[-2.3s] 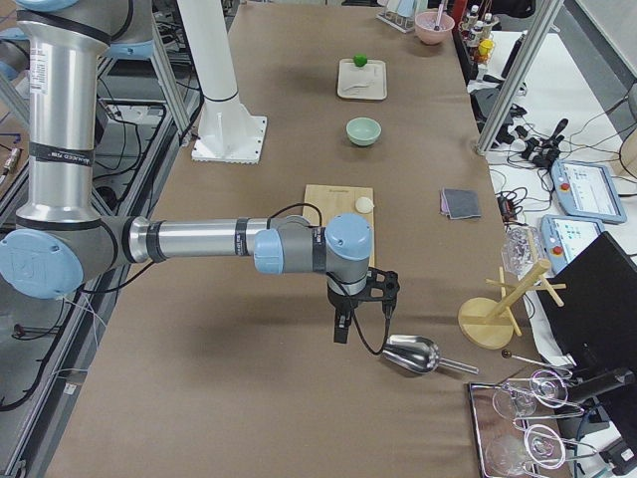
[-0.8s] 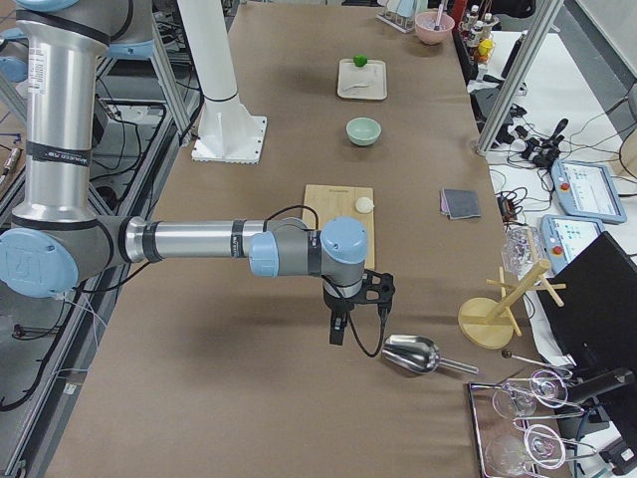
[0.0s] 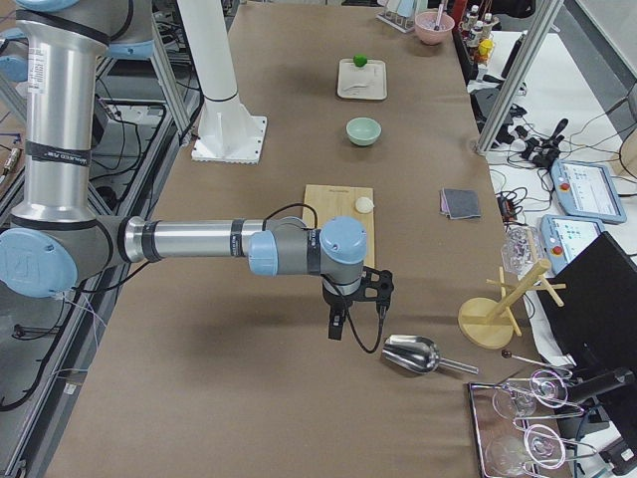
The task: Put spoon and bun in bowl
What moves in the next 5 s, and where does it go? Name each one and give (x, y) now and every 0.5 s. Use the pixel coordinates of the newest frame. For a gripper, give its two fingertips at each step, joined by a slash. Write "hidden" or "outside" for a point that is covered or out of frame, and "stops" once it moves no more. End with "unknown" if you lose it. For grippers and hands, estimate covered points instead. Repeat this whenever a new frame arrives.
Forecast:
robot's left gripper: outside outside (379, 7)/(379, 12) (377, 31)/(380, 37) (374, 50)/(379, 58) (360, 68)/(365, 79) (353, 76)/(357, 88) (353, 79)/(356, 91) (354, 83)/(356, 91) (359, 83)/(359, 85) (365, 83)/(366, 86)
robot's right gripper: (342, 298)/(337, 332) (351, 258)/(351, 291) (351, 242)/(353, 276) (353, 240)/(352, 273) (355, 238)/(354, 271) (356, 234)/(356, 267) (357, 233)/(357, 265) (357, 232)/(357, 264) (358, 229)/(359, 261) (358, 228)/(359, 260) (358, 225)/(359, 255)

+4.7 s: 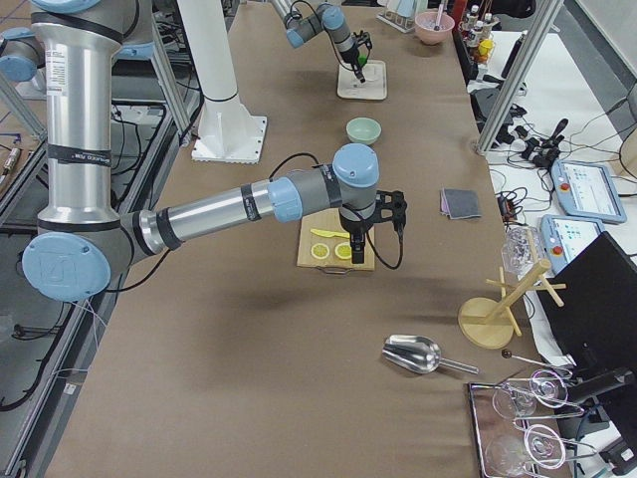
white round bun: hidden hidden hidden (364, 204) (364, 204) (364, 204) (365, 204) (375, 191) (379, 179) (382, 166) (379, 145)
white spoon: (357, 87) (355, 92) (353, 98) (353, 102) (354, 105) (355, 108) (355, 108) (356, 112) hidden hidden (351, 128)
robot's left gripper: (361, 81)/(362, 83) (366, 87)/(366, 89) (356, 99)/(356, 101) (352, 107)/(352, 110) (351, 109)/(351, 112) (351, 109)/(351, 112) (351, 109)/(351, 112) (353, 113)/(353, 115) (355, 119)/(355, 122) (354, 112)/(354, 122) (367, 80)/(364, 95)
robot's right gripper: (357, 228)/(358, 259) (362, 220)/(361, 248) (364, 194)/(361, 216) (363, 177)/(359, 196) (370, 185)/(367, 204) (369, 195)/(366, 211) (369, 200)/(368, 205) (378, 188)/(378, 191) (382, 182)/(382, 184) (386, 169)/(385, 171) (382, 141)/(382, 143)

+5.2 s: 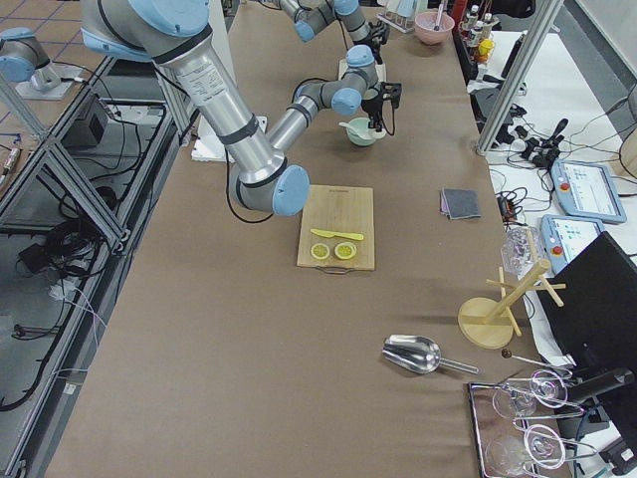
robot's left gripper: (379, 66)/(375, 81) (391, 52)/(386, 65) (391, 52)/(385, 65) (392, 53)/(386, 67) (392, 36)/(388, 51) outside/(378, 11) outside stops
robot's right gripper: (379, 130)/(379, 132) (375, 118)/(375, 119) (375, 111)/(373, 119) (372, 123)/(375, 141) (379, 179)/(385, 198) (373, 246)/(378, 273) (349, 304)/(350, 339) (350, 305)/(351, 340) (349, 293)/(347, 327) (344, 289)/(342, 323) (343, 287)/(341, 322)

